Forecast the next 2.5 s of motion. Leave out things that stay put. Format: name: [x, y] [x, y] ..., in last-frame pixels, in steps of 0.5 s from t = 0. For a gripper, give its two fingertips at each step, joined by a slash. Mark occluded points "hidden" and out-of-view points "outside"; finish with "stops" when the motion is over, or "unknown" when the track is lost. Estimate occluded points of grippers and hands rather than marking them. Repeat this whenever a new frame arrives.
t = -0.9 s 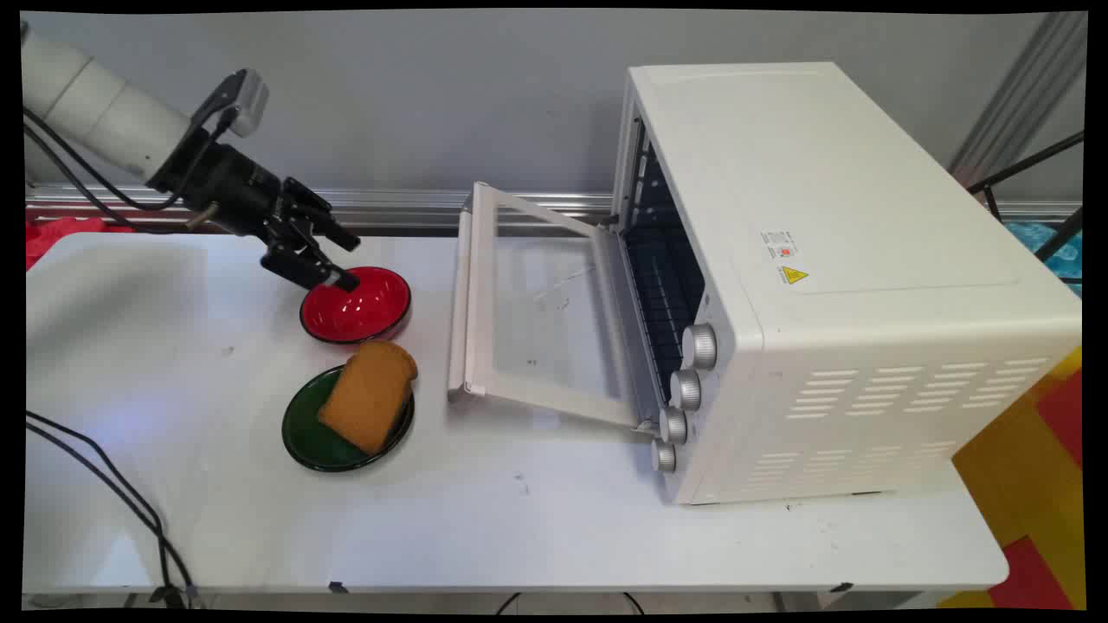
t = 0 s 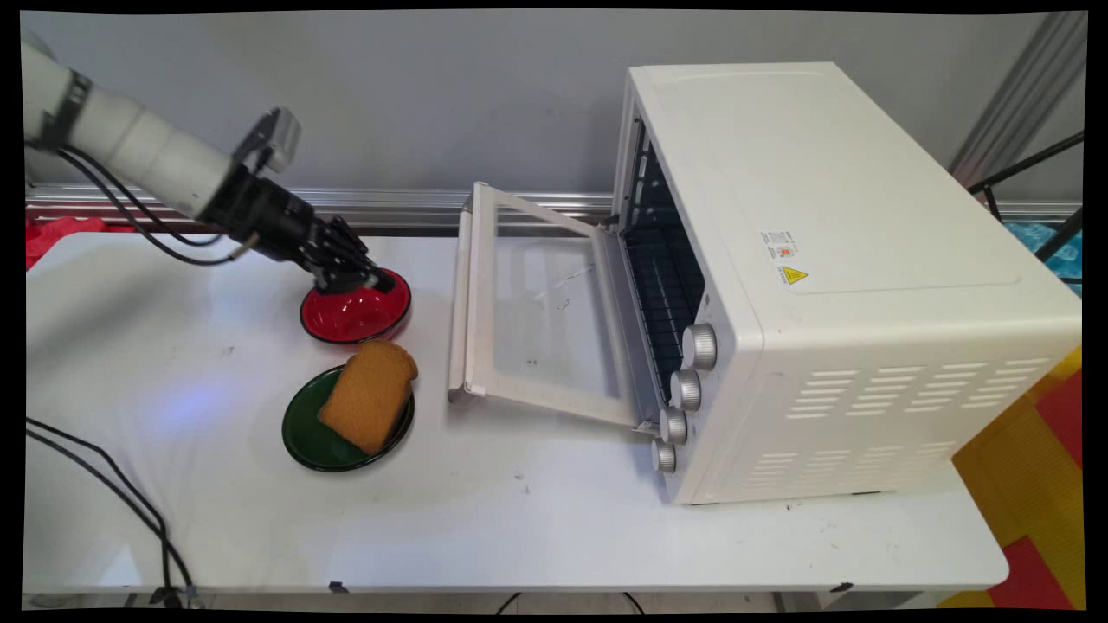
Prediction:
white oven door with glass window: [542, 308] [542, 308] [542, 308] [546, 300] [560, 287] [577, 274]
black robot gripper: [390, 280]/[386, 289] [434, 301]/[431, 308] [463, 302]/[459, 309] [476, 287]/[472, 294] [496, 258]/[493, 265] [518, 226]/[516, 233]

